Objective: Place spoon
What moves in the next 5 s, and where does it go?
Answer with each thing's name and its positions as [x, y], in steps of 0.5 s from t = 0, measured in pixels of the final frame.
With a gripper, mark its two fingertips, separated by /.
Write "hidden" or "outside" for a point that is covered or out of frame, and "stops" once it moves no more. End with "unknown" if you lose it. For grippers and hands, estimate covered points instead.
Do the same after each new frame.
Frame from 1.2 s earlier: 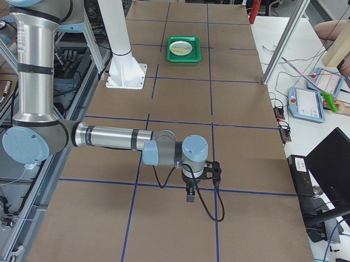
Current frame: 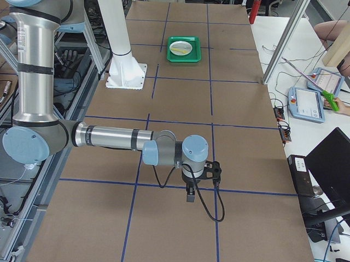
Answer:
yellow plastic spoon: [180, 49] [180, 49] [180, 49] [180, 49] [180, 49] [180, 49] [181, 49] [181, 48] [182, 48] [188, 43] [186, 48]
left gripper: outside [205, 17]/[205, 16] [198, 30]/[198, 28] [190, 43]/[190, 41] [185, 47]/[185, 45] [180, 51]/[180, 49] [179, 51]/[180, 49] [180, 49]/[180, 48] [180, 48]/[180, 47] [186, 45]/[186, 44] [186, 48]/[186, 47]

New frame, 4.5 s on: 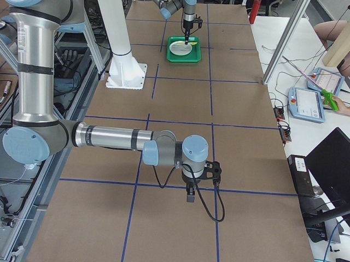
yellow plastic spoon: [188, 43] [186, 48] [184, 53] [182, 58] stops
left gripper: [186, 45]/[186, 44] [186, 48]/[186, 47] [186, 52]/[186, 50] [186, 55]/[186, 52] outside outside outside outside outside outside outside

